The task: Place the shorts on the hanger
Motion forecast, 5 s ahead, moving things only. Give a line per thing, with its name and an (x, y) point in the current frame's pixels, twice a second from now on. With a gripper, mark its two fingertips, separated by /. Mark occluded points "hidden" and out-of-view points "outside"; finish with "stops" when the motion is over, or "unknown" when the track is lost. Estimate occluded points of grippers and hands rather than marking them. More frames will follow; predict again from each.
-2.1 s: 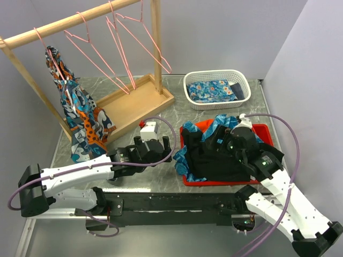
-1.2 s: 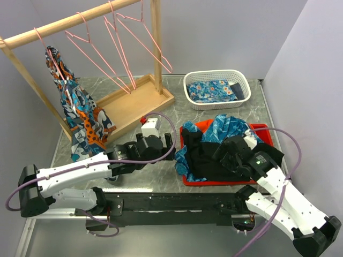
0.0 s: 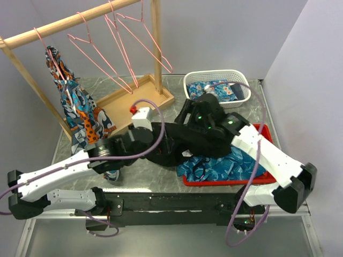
black shorts: (185, 142) (182, 141) (180, 141) (175, 140) (170, 137) (169, 137) (167, 137) (173, 129) (180, 125) (177, 141) (176, 151)
robot's left gripper: (153, 140)/(173, 141) (167, 157)/(180, 158) (167, 146)/(167, 146) (166, 119)/(166, 119) (166, 119)/(166, 119) (166, 119)/(166, 119) (157, 117)/(157, 117) (147, 118)/(147, 118) (136, 97)/(136, 97) (149, 137)/(155, 138) (128, 110)/(143, 109)
robot's right gripper: (176, 120)/(191, 125) (212, 128)/(227, 134) (212, 139)/(226, 143) (198, 147)/(215, 145) (189, 149)/(207, 146) (190, 152)/(202, 150) (200, 149)/(211, 150) (215, 124)/(215, 124) (225, 79)/(225, 79) (215, 126)/(215, 126) (210, 125)/(210, 125)

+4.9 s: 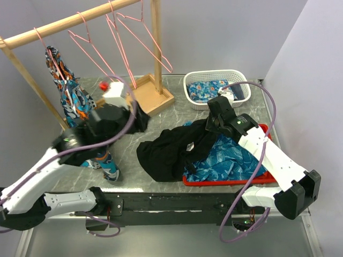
pink wire hanger: (96, 56) (97, 56) (97, 56) (97, 56) (95, 55) (93, 62) (96, 78) (109, 96) (148, 121) (159, 143) (166, 148)
robot's left gripper: (134, 116)/(149, 116) (100, 86)/(114, 79) (96, 71)/(108, 64) (103, 63)/(106, 62) (102, 62)/(102, 62) (103, 67)/(103, 67) (101, 86)/(101, 86) (103, 102)/(103, 102) (143, 132)/(143, 132) (151, 155)/(151, 155) (158, 159)/(158, 159)
robot's right gripper: (210, 125)/(210, 125) (209, 125)/(209, 125) (209, 126)/(209, 126) (208, 126)/(208, 126) (207, 125)/(207, 125) (206, 126)/(206, 126) (207, 127)/(207, 127) (208, 127)/(208, 127) (212, 128)/(212, 128) (217, 128)/(217, 128) (212, 125)/(212, 125)

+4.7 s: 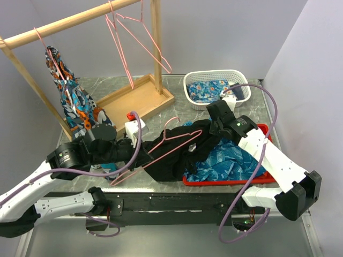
black shorts: (177, 151) (175, 152) (175, 153) (176, 150) (178, 144) (177, 144) (177, 145) (177, 146) (177, 145) (178, 144) (179, 143)
pink wire hanger: (160, 149) (169, 147) (176, 146) (182, 142) (189, 139) (193, 141) (193, 146) (194, 151) (196, 152) (199, 153) (201, 153)
robot's left gripper: (153, 159)/(153, 159) (164, 157)/(164, 157) (174, 155)/(174, 155) (182, 149)/(182, 149) (189, 150)/(189, 150) (193, 153)/(193, 153) (193, 164)/(193, 164) (192, 164)/(192, 164) (195, 165)/(195, 165) (190, 157)/(198, 166) (172, 162)/(178, 163)
robot's right gripper: (216, 128)/(216, 128) (206, 123)/(206, 123) (190, 127)/(196, 126) (200, 126)/(214, 130) (207, 138)/(219, 146) (213, 137)/(226, 144) (217, 122)/(230, 131) (214, 117)/(224, 128) (203, 125)/(208, 131) (210, 130)/(210, 130) (212, 123)/(212, 123)

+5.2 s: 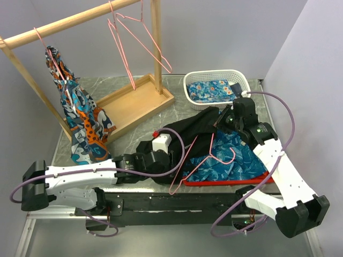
black shorts: (180, 143) (181, 141) (185, 135) (188, 135) (185, 139) (182, 143) (182, 142) (180, 142) (181, 141) (185, 137) (180, 138)
pink wire hanger: (201, 153) (202, 150) (203, 138) (203, 134) (196, 137) (195, 137) (195, 137) (196, 137) (193, 136) (185, 129) (179, 118)
robot's left gripper: (169, 167)/(177, 169) (172, 168)/(172, 168) (171, 168)/(171, 168) (172, 167)/(172, 167) (176, 160)/(177, 160) (169, 148)/(184, 152) (166, 162)/(179, 170) (173, 158)/(182, 164) (180, 155)/(181, 155) (175, 151)/(175, 151) (163, 145)/(163, 145)
robot's right gripper: (210, 123)/(210, 123) (213, 120)/(213, 120) (217, 106)/(217, 106) (222, 103)/(222, 103) (213, 107)/(213, 107) (212, 112)/(212, 112) (210, 114)/(210, 114) (209, 115)/(209, 115) (207, 114)/(208, 114) (202, 103)/(217, 113) (219, 85)/(235, 95)

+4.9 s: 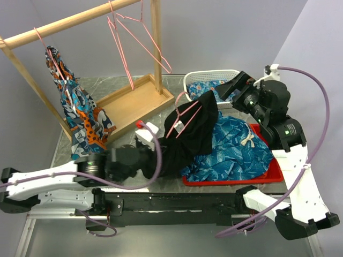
black shorts: (182, 137) (166, 143) (156, 146) (153, 147) (142, 145) (127, 141) (115, 134) (107, 130) (111, 130) (118, 122) (118, 115)
pink wire hanger: (181, 119) (166, 115) (154, 114) (148, 114) (132, 110) (107, 105) (87, 100) (79, 97) (88, 91) (97, 79) (97, 65)
robot's left gripper: (166, 146)/(166, 146) (141, 142)/(141, 142) (134, 144)/(134, 145) (130, 146)/(130, 146) (118, 141)/(118, 141) (100, 139)/(100, 139) (81, 135)/(81, 135) (75, 133)/(75, 133) (85, 126)/(86, 126) (102, 108)/(103, 108) (109, 95)/(109, 95)
robot's right gripper: (217, 86)/(233, 96) (219, 74)/(232, 87) (186, 101)/(198, 108) (169, 120)/(179, 122) (149, 124)/(161, 125) (133, 112)/(145, 114) (118, 98)/(133, 98) (124, 87)/(142, 89) (129, 78)/(146, 82) (131, 80)/(149, 85) (131, 83)/(148, 87)

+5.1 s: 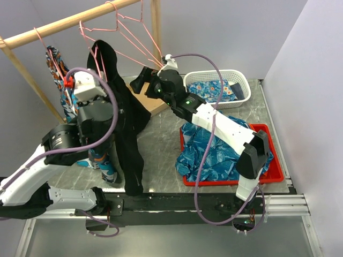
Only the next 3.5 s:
black shorts: (118, 114) (121, 111) (112, 105) (101, 105) (104, 107) stops
pink wire hanger: (96, 63) (100, 58) (89, 50) (73, 49) (78, 55) stops
robot's left gripper: (109, 93)/(109, 93) (112, 86)/(112, 86) (103, 79)/(103, 79) (91, 74)/(91, 74) (96, 79)/(96, 79) (87, 85)/(109, 74) (101, 78)/(126, 70) (158, 119)/(180, 122)
robot's right gripper: (131, 84)/(148, 87) (135, 89)/(152, 92) (137, 91)/(154, 94) (140, 94)/(157, 96) (144, 99)/(160, 101) (146, 101)/(163, 102) (161, 105)/(177, 107) (195, 128)/(210, 134)

